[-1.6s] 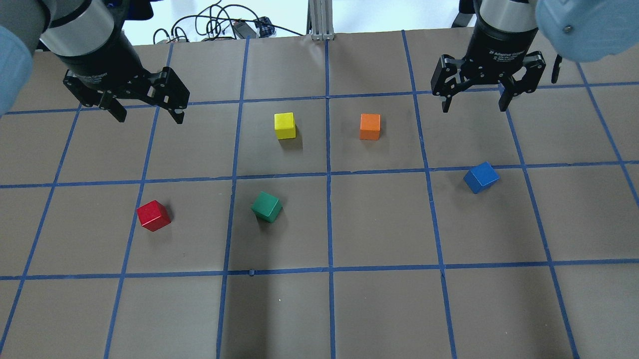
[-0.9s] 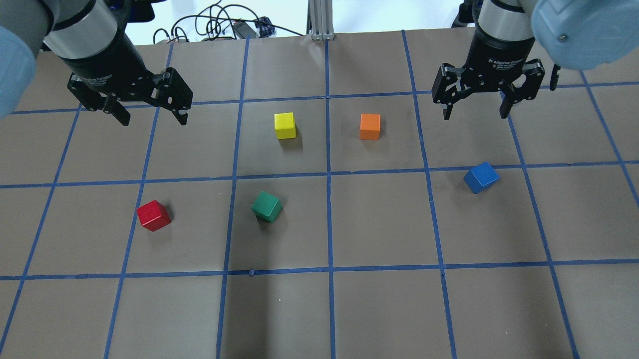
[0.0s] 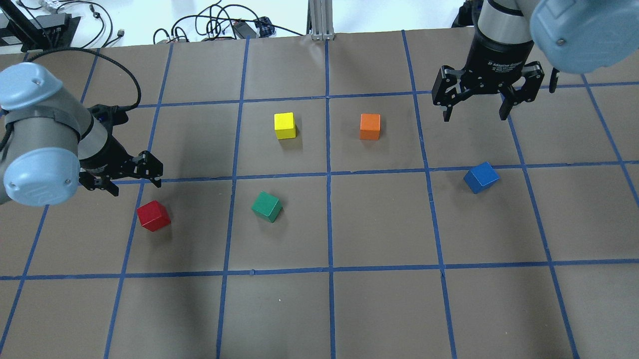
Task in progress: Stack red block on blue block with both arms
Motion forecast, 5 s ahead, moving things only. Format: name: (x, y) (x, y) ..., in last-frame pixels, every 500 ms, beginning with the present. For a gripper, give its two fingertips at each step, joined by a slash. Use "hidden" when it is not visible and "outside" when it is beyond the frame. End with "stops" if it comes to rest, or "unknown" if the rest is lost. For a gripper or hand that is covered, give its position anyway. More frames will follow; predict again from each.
red block: (154, 215) (154, 212) (154, 209) (170, 201) (225, 184) (280, 167) (322, 159) (330, 165) stops
robot's left gripper: (119, 192)/(158, 184) (133, 214)/(169, 205) (138, 218)/(167, 213) (149, 196)/(171, 194) (208, 154)/(230, 156) (282, 151)/(303, 152) (313, 159)/(334, 160) (312, 160)/(342, 162) (246, 128)/(286, 132) (167, 122)/(214, 126) (149, 104)/(200, 109)
robot's right gripper: (448, 118)/(499, 117) (446, 117)/(498, 116) (447, 117)/(498, 116) (447, 117)/(498, 116) (448, 117)/(500, 116) (450, 117)/(501, 115) (449, 117)/(501, 116) (446, 119)/(497, 119) (437, 117)/(487, 118) (407, 102)/(452, 105) (353, 110)/(393, 117)

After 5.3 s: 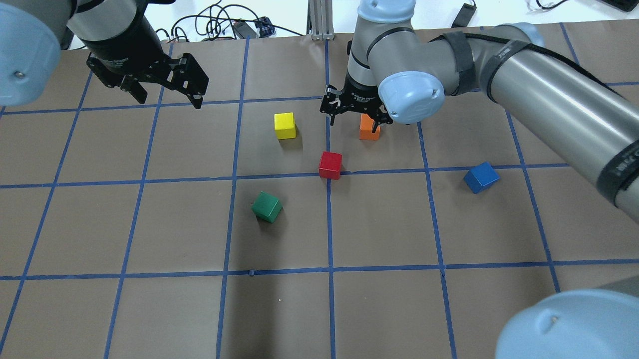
red block: (330, 166) (330, 166) (330, 166) (329, 166) (329, 160) (368, 134) (434, 120) (483, 138) (495, 152) (493, 160) (490, 165)
robot's left gripper: (146, 100)/(198, 104) (140, 111)/(194, 111) (138, 112)/(192, 112) (139, 113)/(193, 112) stops
robot's right gripper: (335, 122)/(373, 129) (322, 141)/(357, 148) (312, 153)/(346, 160) (316, 156)/(344, 161) (321, 156)/(340, 160) (349, 126)/(371, 130) (423, 111)/(448, 111) (481, 135)/(503, 131) (483, 152)/(503, 145) (483, 156)/(502, 149) (480, 161)/(499, 155)

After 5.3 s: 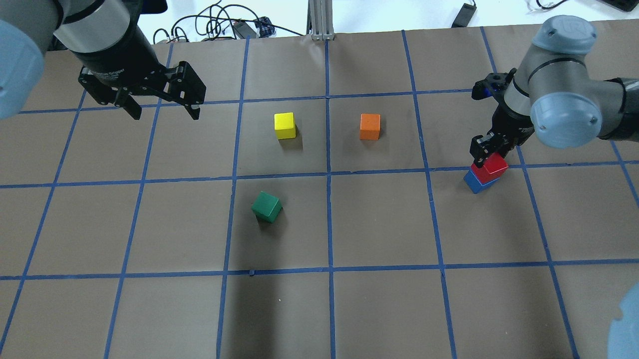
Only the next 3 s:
robot's right gripper: (479, 164)/(498, 157) (476, 164)/(504, 154) (484, 143)/(519, 131) (505, 123)/(552, 115) (472, 124)/(523, 120) (447, 124)/(500, 122) (452, 119)/(508, 117)

